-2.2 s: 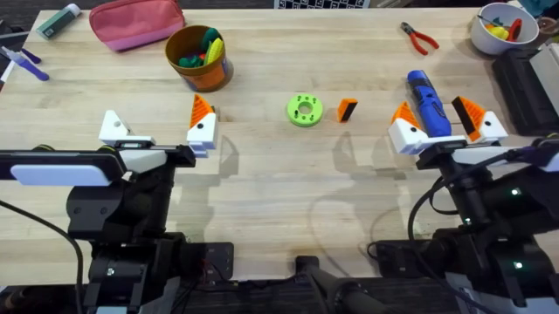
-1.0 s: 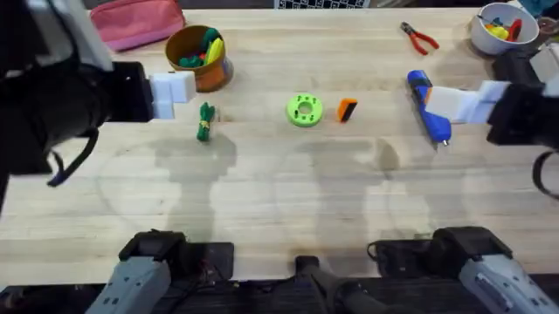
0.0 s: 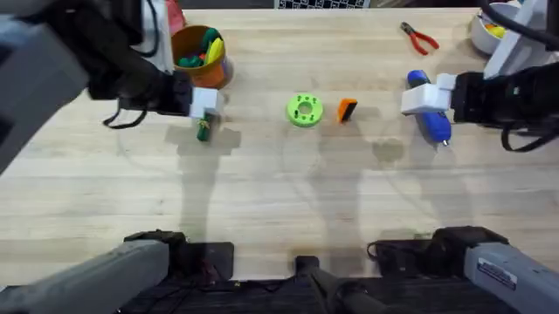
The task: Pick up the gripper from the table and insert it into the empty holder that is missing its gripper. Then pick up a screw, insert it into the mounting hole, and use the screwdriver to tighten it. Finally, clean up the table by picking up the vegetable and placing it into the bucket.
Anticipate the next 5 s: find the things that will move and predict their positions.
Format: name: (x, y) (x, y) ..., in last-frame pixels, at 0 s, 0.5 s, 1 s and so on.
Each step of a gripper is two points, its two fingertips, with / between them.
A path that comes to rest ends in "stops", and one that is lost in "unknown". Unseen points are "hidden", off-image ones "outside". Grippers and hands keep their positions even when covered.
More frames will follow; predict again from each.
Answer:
green toy vegetable bundle: (205, 122) (206, 122) (197, 122) (196, 121) (194, 121) (193, 120) (193, 120) hidden hidden hidden (193, 120)
robot's left gripper: (168, 107)/(212, 109) (187, 121)/(220, 123) (201, 123)/(205, 124) (201, 118)/(201, 118) (172, 76)/(172, 76) (138, 68)/(194, 74) (139, 71)/(195, 77) (129, 35)/(194, 46) (170, 61)/(230, 88) (252, 107)/(286, 170) (271, 138)/(292, 190)

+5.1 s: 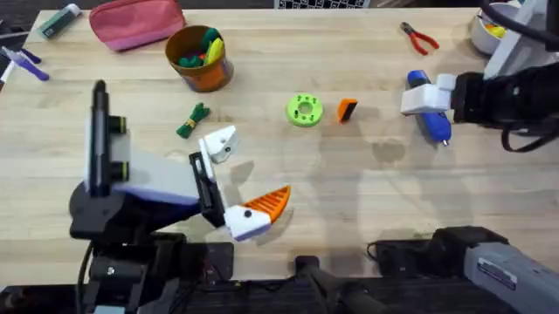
robot's right gripper: (409, 109)/(456, 115) (409, 109)/(456, 115) (409, 109)/(456, 115) (409, 109)/(456, 115) (409, 109)/(456, 115) (409, 109)/(456, 115) (409, 109)/(456, 115) (410, 108)/(456, 115) (411, 114)/(459, 120) (399, 107)/(452, 111) (345, 95)/(391, 97)

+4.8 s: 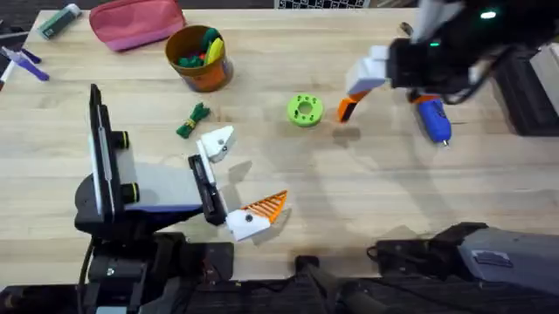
robot's right gripper: (361, 95)/(411, 98) (337, 103)/(380, 104) (336, 107)/(372, 105) (337, 105)/(368, 103) (337, 106)/(362, 105) (339, 107)/(360, 105) (340, 107)/(359, 106) (340, 107)/(358, 106) (341, 111)/(356, 110) (343, 106)/(358, 105) (351, 105)/(351, 105)

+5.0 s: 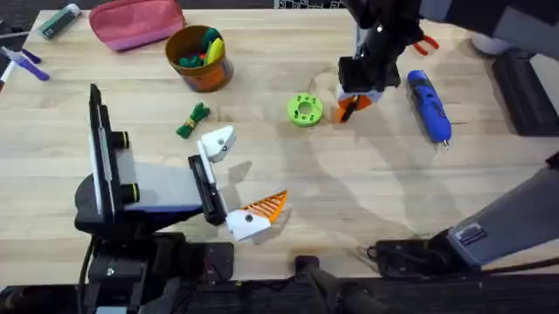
orange gripper finger piece: (348, 110) (353, 100) (328, 106) (296, 117) (270, 136) (266, 132) (262, 138) (258, 149) (254, 148) (250, 147) (247, 148)
robot's right gripper: (351, 105)/(351, 105) (358, 102)/(358, 102) (356, 71)/(356, 71) (314, 117)/(314, 117) (291, 135)/(291, 135) (290, 134)/(290, 134) (282, 137)/(282, 137) (276, 151)/(276, 151) (272, 141)/(272, 141) (270, 143)/(270, 143) (267, 144)/(267, 144)

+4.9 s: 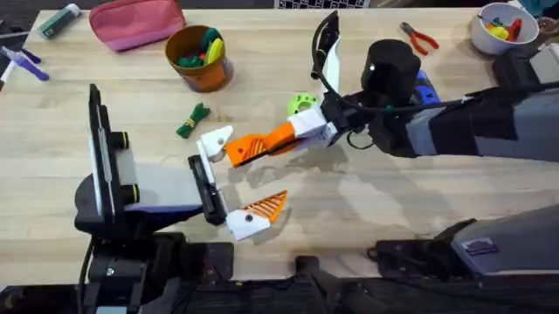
orange gripper finger piece: (248, 149) (241, 146) (235, 145) stops
robot's right gripper: (268, 145)/(268, 145) (261, 142)/(261, 142) (253, 142)/(253, 142) (251, 139)/(251, 139) (249, 139)/(249, 139) (248, 139)/(248, 139) (244, 131)/(252, 144) (245, 125)/(256, 142) (302, 91)/(317, 114) (314, 95)/(348, 85) (306, 108)/(332, 82)

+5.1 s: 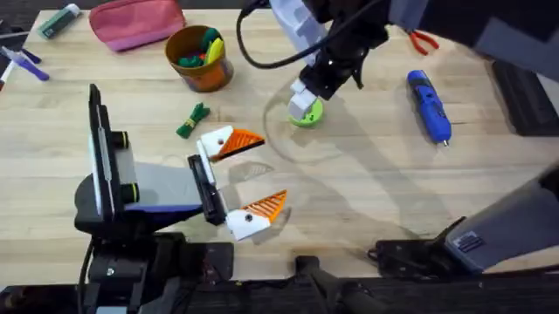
robot's right gripper: (304, 110)/(328, 83) (298, 114)/(317, 89) (294, 114)/(308, 92) (295, 117)/(306, 100) (294, 118)/(303, 103) (295, 118)/(302, 106) (293, 118)/(300, 106) (294, 115)/(297, 109) stops

